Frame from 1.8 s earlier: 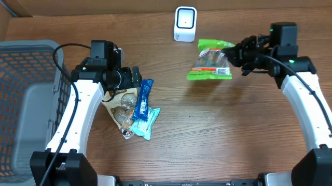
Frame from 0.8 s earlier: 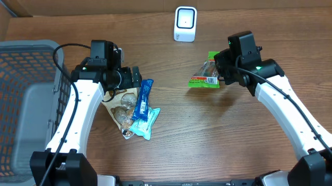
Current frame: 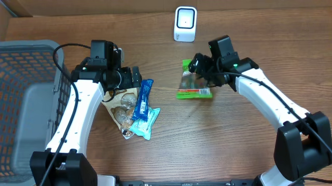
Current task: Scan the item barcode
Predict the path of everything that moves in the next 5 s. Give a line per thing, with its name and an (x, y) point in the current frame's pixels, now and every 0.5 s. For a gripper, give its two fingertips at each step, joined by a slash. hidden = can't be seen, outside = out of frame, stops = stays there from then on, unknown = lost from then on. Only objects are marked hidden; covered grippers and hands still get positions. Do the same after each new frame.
green snack bag: (195, 80) (194, 81) (194, 81) (194, 81) (192, 85) (195, 85) (200, 84) (201, 85) (201, 86) (200, 87) (195, 91)
robot's right gripper: (190, 67)/(209, 76) (211, 58)/(234, 60) (199, 62)/(219, 62) (196, 59)/(211, 50) (194, 75)/(204, 68) (208, 77)/(208, 77) (218, 88)/(221, 90) (210, 47)/(228, 45) (199, 69)/(210, 61) (203, 83)/(209, 80) (195, 85)/(206, 84)

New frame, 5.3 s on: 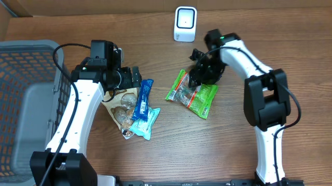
green snack bag: (192, 94) (190, 93) (211, 75) (208, 82) (208, 83) (209, 70) (210, 57) (205, 33) (201, 9) (200, 4) (199, 5)
robot's right gripper: (190, 87)/(201, 84) (196, 87)/(196, 87) (219, 67)/(219, 67) (206, 72)/(223, 76) (203, 81)/(220, 82) (207, 84)/(207, 84) (217, 50)/(217, 50) outside outside outside (199, 0)/(199, 0)

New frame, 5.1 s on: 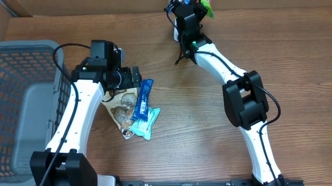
green snack bag: (199, 6) (195, 16) (191, 26) (187, 36) (230, 56) (247, 68) (257, 77) (259, 79) stops
robot's left gripper: (114, 82)/(139, 78) (114, 82)/(139, 78) (114, 82)/(139, 78) (115, 82)/(139, 78) (114, 82)/(139, 78) (114, 82)/(139, 78) (115, 82)/(139, 78) (114, 82)/(139, 78) (114, 82)/(139, 78) (114, 82)/(139, 78) (112, 107)/(137, 103)
robot's right gripper: (199, 0)/(199, 0) (198, 1)/(198, 1) (205, 1)/(205, 1) (195, 36)/(195, 36) (231, 60)/(231, 60) (287, 79)/(294, 86) (254, 65)/(264, 77) (228, 63)/(241, 71) (161, 77)/(177, 81) (141, 82)/(155, 86) (143, 82)/(151, 85)

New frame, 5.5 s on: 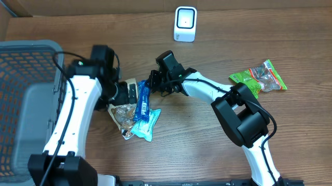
dark blue snack bar: (143, 101) (166, 96) (206, 92) (208, 91) (208, 91) (202, 90) (191, 91) (191, 91) (191, 90) (191, 89) (191, 96)
robot's left gripper: (108, 105)/(134, 101) (71, 78)/(106, 74) (61, 78)/(96, 78) (34, 88)/(68, 78) (42, 78)/(73, 65) (46, 78)/(76, 63) stops
robot's right gripper: (148, 84)/(150, 85) (173, 81)/(174, 82) (213, 77)/(215, 78) (215, 75)/(216, 76) (217, 74)/(218, 74) (207, 74)/(208, 75) (190, 64)/(206, 62) (180, 76)/(190, 63) (202, 65)/(213, 55) (193, 66)/(201, 59) (208, 91)/(224, 88)

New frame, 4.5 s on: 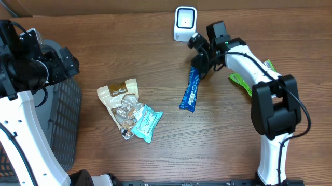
dark blue snack bar: (191, 89) (191, 96) (192, 100) (192, 100) (191, 101) (191, 86) (192, 68) (198, 40) (200, 37) (201, 35) (200, 28)
robot's right gripper: (193, 66)/(201, 59) (208, 91)/(224, 88) (203, 80)/(222, 74) (194, 99)/(205, 89) (189, 102)/(196, 96) (192, 104)/(192, 104) (191, 75)/(191, 75) (202, 40)/(202, 40) (205, 37)/(205, 37) (206, 42)/(207, 42) (210, 24)/(210, 24)

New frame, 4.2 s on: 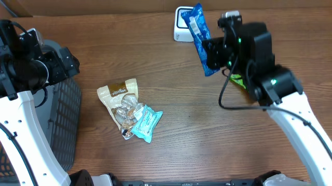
dark blue snack bar: (201, 40) (201, 32) (200, 25) (195, 15) (199, 12) (197, 13) (193, 16) (191, 17) (183, 22) (189, 57) (203, 89)
robot's right gripper: (204, 44)/(205, 44) (206, 33)/(206, 32) (210, 18)/(210, 17) (196, 16)/(196, 16) (200, 8)/(200, 8) (198, 12)/(198, 12) (194, 15)/(194, 14) (193, 16)/(193, 15) (184, 20)/(184, 20) (184, 69)/(184, 69) (206, 84)/(207, 84)

